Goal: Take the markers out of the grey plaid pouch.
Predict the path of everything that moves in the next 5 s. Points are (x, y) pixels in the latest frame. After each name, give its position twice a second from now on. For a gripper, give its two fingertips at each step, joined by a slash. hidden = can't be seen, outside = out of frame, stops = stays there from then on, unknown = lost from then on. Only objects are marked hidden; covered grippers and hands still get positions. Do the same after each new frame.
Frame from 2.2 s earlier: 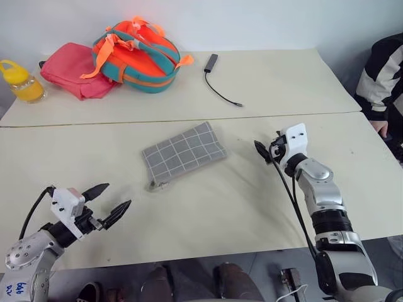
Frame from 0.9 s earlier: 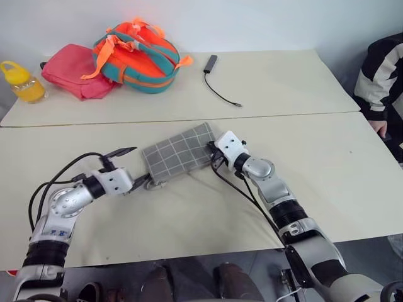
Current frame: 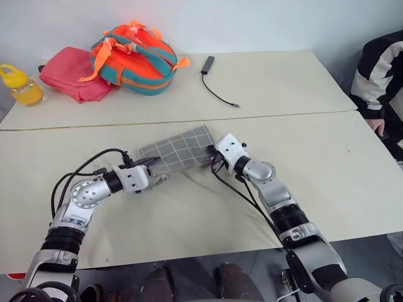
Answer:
grey plaid pouch: (181, 152) (183, 150) (193, 148) (198, 147) (194, 147) (183, 149) (175, 148) (176, 147) (180, 147) (184, 147) (186, 147)
left gripper: (161, 157)/(159, 167) (165, 160)/(163, 164) (176, 158)/(174, 163) (182, 158)/(180, 162) (179, 158)/(176, 162) (164, 158)/(162, 162) (151, 154)/(151, 158) (150, 153)/(151, 158) (154, 152)/(154, 156) (158, 150)/(159, 154) (160, 151)/(161, 155)
right gripper: (207, 148)/(210, 145) (204, 158)/(208, 152) (190, 198)/(198, 182) (176, 182)/(185, 171) (183, 179)/(186, 174) (205, 168)/(207, 165) (223, 159)/(224, 157) (223, 162)/(229, 154) (211, 157)/(217, 149) (193, 148)/(194, 146) (192, 152)/(193, 149)

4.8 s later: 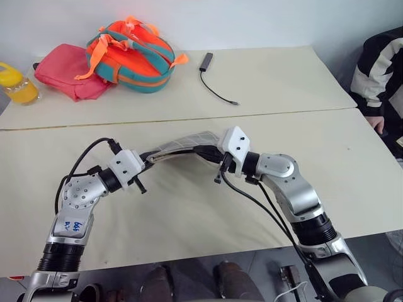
grey plaid pouch: (186, 147) (187, 148) (187, 148) (195, 155) (197, 155) (198, 157) (199, 157) (208, 156) (220, 157) stops
left gripper: (160, 150)/(161, 155) (161, 151)/(162, 156) (161, 152)/(162, 157) (172, 165)/(173, 169) (176, 161)/(176, 166) (175, 161)/(176, 166) (175, 160)/(176, 165) (181, 162)/(184, 167) (196, 171)/(198, 175) (200, 175)/(202, 179) (199, 173)/(201, 177)
right gripper: (193, 150)/(193, 147) (191, 155)/(192, 152) (188, 155)/(190, 152) (193, 161)/(193, 158) (195, 162)/(196, 159) (199, 168)/(200, 154) (199, 168)/(201, 153) (202, 164)/(203, 157) (207, 168)/(206, 159) (208, 173)/(207, 160) (208, 173)/(207, 159)

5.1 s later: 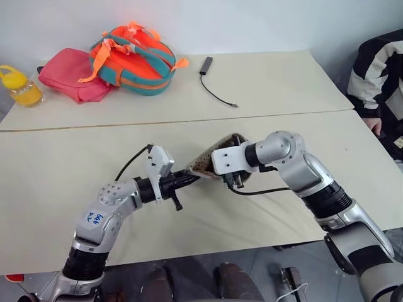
grey plaid pouch: (220, 160) (211, 143) (212, 141) (214, 147) (216, 152) (204, 142) (189, 130) (179, 126) (180, 126) (185, 131) (196, 140)
green highlighter: hidden hidden hidden hidden hidden hidden (226, 135) (244, 147) (248, 153) stops
left gripper: (198, 172)/(201, 177) (186, 152)/(190, 156) (190, 152)/(193, 155) (192, 158)/(194, 162) (193, 164)/(196, 167) (181, 146)/(184, 150) (166, 132)/(170, 135) (156, 133)/(159, 136) (155, 135)/(158, 138) (162, 139)/(165, 142) (176, 147)/(178, 150)
right gripper: (208, 172)/(207, 159) (201, 148)/(201, 145) (203, 149)/(201, 140) (206, 157)/(204, 147) (207, 163)/(206, 150) (206, 145)/(206, 141) (216, 138)/(217, 133) (241, 151)/(242, 145) (246, 156)/(249, 144) (219, 148)/(223, 127) (201, 139)/(202, 135)

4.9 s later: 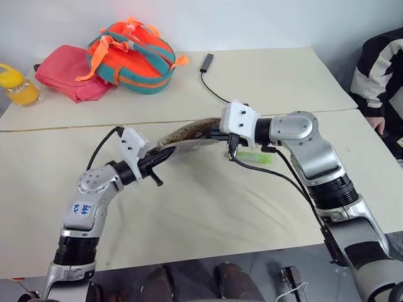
grey plaid pouch: (193, 137) (206, 149) (207, 158) (209, 166) (212, 174) (212, 172) (207, 162) (181, 136) (143, 127) (152, 144) (155, 147)
black marker with red cap: hidden hidden hidden hidden hidden hidden hidden (196, 124) (209, 151) (210, 165) (210, 167)
left gripper: (173, 144)/(176, 147) (184, 156)/(187, 159) (190, 163)/(192, 166) (190, 169)/(192, 172) (190, 179)/(192, 182) (190, 184)/(192, 187) (183, 172)/(185, 175) (159, 143)/(162, 146) (117, 131)/(121, 135) (138, 161)/(143, 168) (128, 165)/(147, 181)
right gripper: (203, 135)/(204, 131) (198, 153)/(197, 148) (204, 160)/(203, 153) (203, 169)/(202, 162) (201, 178)/(200, 171) (200, 179)/(200, 174) (196, 167)/(196, 164) (194, 134)/(195, 128) (205, 153)/(206, 147) (206, 169)/(209, 159) (206, 184)/(214, 158)

